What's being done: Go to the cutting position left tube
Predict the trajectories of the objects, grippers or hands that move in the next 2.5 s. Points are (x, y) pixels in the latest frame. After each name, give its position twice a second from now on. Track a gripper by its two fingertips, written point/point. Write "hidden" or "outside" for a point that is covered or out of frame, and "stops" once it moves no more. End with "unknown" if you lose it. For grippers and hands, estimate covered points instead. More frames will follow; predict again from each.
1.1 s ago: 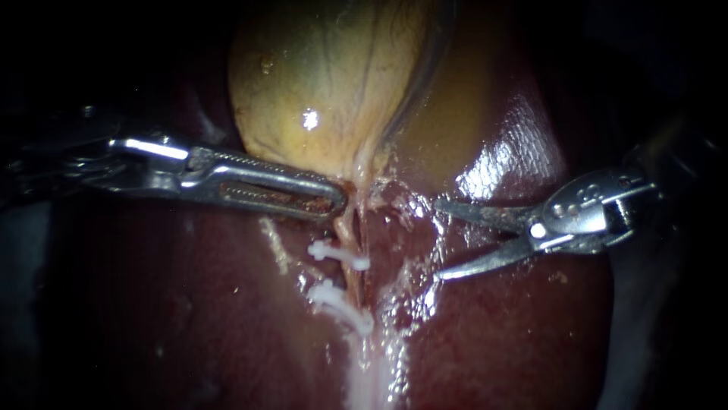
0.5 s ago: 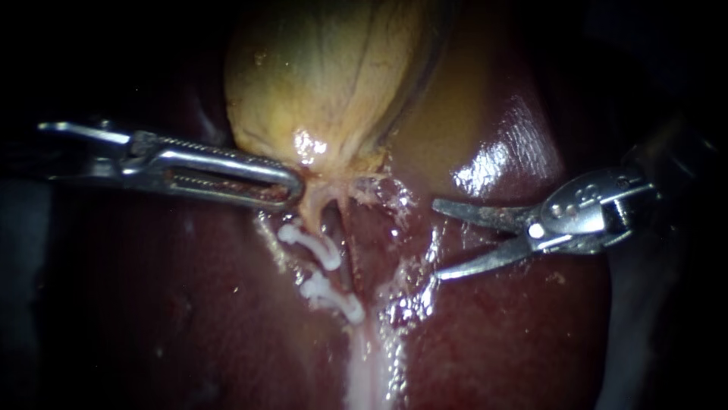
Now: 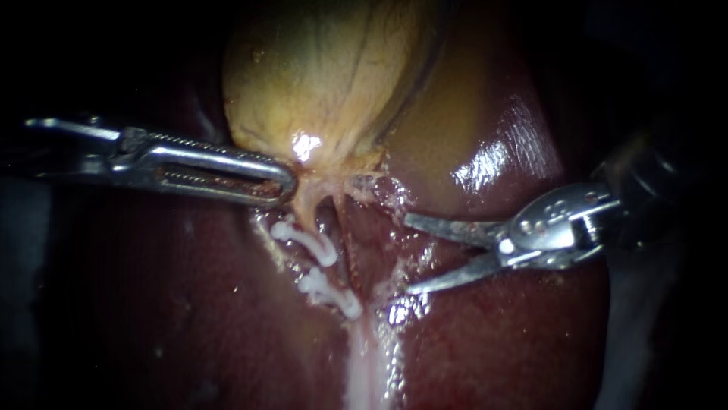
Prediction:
right gripper: (405, 219)/(405, 290) (356, 238)/(355, 309) (330, 244)/(324, 310) (314, 243)/(298, 303) (299, 251)/(268, 296) (282, 252)/(244, 299)

